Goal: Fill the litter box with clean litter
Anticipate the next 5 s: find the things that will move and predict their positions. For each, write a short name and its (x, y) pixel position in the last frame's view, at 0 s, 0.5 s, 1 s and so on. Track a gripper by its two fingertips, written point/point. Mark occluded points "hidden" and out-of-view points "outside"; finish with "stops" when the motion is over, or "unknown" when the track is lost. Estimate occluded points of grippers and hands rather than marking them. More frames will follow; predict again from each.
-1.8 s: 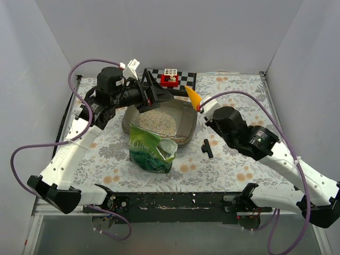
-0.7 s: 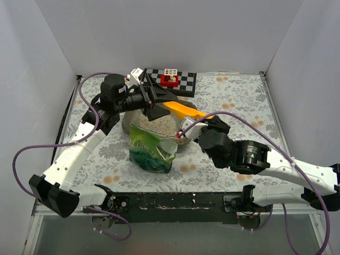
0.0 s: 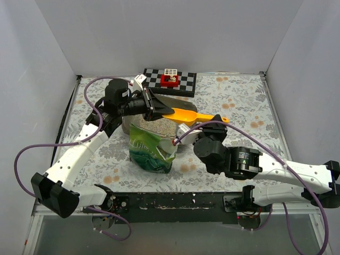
yellow plastic scoop: (192, 117) (192, 113) (189, 104) (178, 105) (172, 109) (172, 112) stops
robot's left gripper: (173, 112)/(174, 111) (170, 112)/(171, 111) (167, 102)/(168, 101) (158, 101)/(159, 101) (151, 101)/(152, 102) (151, 107)/(152, 107) (152, 108)/(152, 108) (152, 107)/(152, 107) (153, 106)/(153, 106) (154, 108)/(154, 108) (152, 107)/(155, 111)
robot's right gripper: (215, 118)/(217, 115) (215, 119)/(226, 109) (197, 138)/(210, 124) (178, 127)/(191, 117) (212, 92)/(222, 92) (205, 105)/(208, 106) (194, 108)/(196, 109) (189, 108)/(190, 109) (187, 109)/(188, 110) stops

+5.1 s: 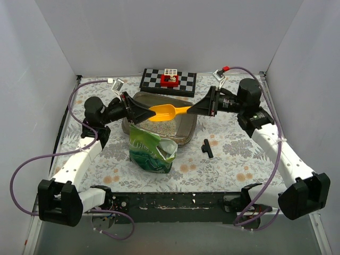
yellow plastic scoop: (174, 112) (184, 122) (190, 128) (191, 130) (193, 137) (184, 147) (177, 142) (170, 143) (162, 151) (159, 155) (157, 159)
green litter bag: (151, 151) (151, 151) (152, 152) (152, 154) (152, 154) (151, 155) (151, 154) (152, 154) (151, 155) (148, 156) (146, 157)
robot's left gripper: (151, 107)/(155, 112) (142, 114)/(151, 125) (139, 123)/(150, 138) (146, 136)/(147, 138) (144, 136)/(145, 137) (144, 137)/(145, 138) (143, 138)/(144, 138) (144, 134)/(145, 134) (149, 139)/(150, 139) (156, 147)/(157, 148) (153, 142)/(154, 143)
robot's right gripper: (187, 110)/(188, 110) (201, 118)/(203, 117) (205, 128)/(207, 126) (206, 129)/(207, 128) (205, 134)/(207, 133) (193, 143)/(196, 142) (177, 139)/(181, 138) (166, 139)/(170, 137) (169, 155)/(173, 155) (169, 164)/(171, 165) (161, 162)/(163, 163)

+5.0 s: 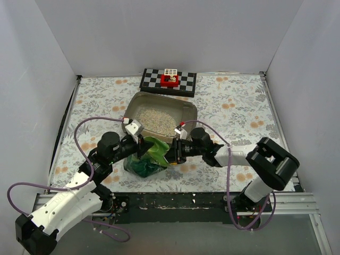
yellow plastic scoop: (157, 159) (148, 156) (154, 155) (163, 155) (173, 156) (176, 158) (178, 158) (180, 156) (180, 151) (180, 139) (180, 126)
green litter bag: (146, 157) (140, 153) (142, 153) stops
robot's left gripper: (152, 142)/(153, 143) (143, 138)/(144, 139) (146, 138)/(147, 139) (146, 138)/(147, 139) (146, 138)/(147, 139) (144, 139)/(145, 139) (143, 137)/(144, 138) (138, 134)/(139, 135) stops
robot's right gripper: (160, 162)/(162, 163) (146, 158)/(148, 159) (158, 157)/(159, 158) (168, 158)/(169, 159) (182, 160)/(182, 161) (186, 167)/(187, 168) (188, 168)/(189, 169) (190, 164)/(191, 165) (191, 161)/(191, 162) (189, 148)/(190, 149) (182, 136)/(183, 138)

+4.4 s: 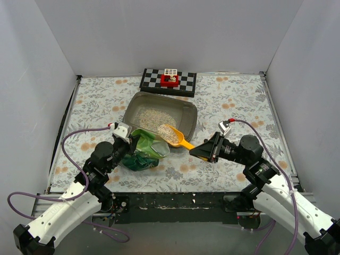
yellow plastic scoop: (180, 141) (180, 128) (181, 114) (183, 111) (186, 124) (184, 140) (176, 147) (169, 149) (159, 152) (150, 153) (149, 151)
robot's right gripper: (190, 150)/(190, 152) (183, 137)/(184, 139) (179, 116)/(182, 117) (181, 113)/(185, 112) (195, 124)/(199, 123) (193, 145)/(196, 144) (184, 152)/(187, 151) (171, 153)/(174, 152) (161, 159)/(163, 159) (155, 160)/(156, 160) (152, 154)/(153, 155)

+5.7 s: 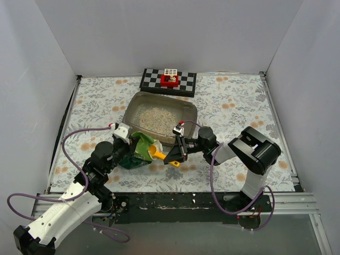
yellow plastic scoop: (159, 155) (164, 155) (166, 156) (168, 156) (162, 155) (161, 154) (162, 155) (160, 155) (158, 155) (161, 156) (161, 156)
robot's right gripper: (163, 160)/(164, 162) (170, 163)/(170, 164) (178, 170)/(177, 171) (177, 169)/(178, 169) (165, 159)/(167, 160) (164, 158)/(167, 158) (167, 159)/(171, 161) (165, 159)/(165, 160) (165, 157)/(166, 158) (165, 155)/(168, 158) (171, 160)/(173, 163)

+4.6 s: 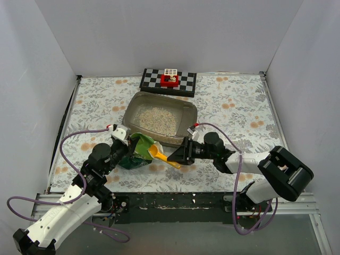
yellow plastic scoop: (161, 156) (161, 156) (162, 155) (163, 155) (162, 154) (161, 150) (158, 143) (156, 140) (150, 144) (146, 149) (146, 150)
robot's right gripper: (167, 158)/(170, 161) (169, 159)/(171, 162) (165, 160)/(168, 164) (166, 159)/(168, 163) (166, 154)/(168, 157) (165, 152)/(166, 153) (160, 139)/(162, 139) (161, 136)/(164, 135) (151, 141)/(154, 141) (150, 152)/(152, 152) (149, 149)/(150, 150)

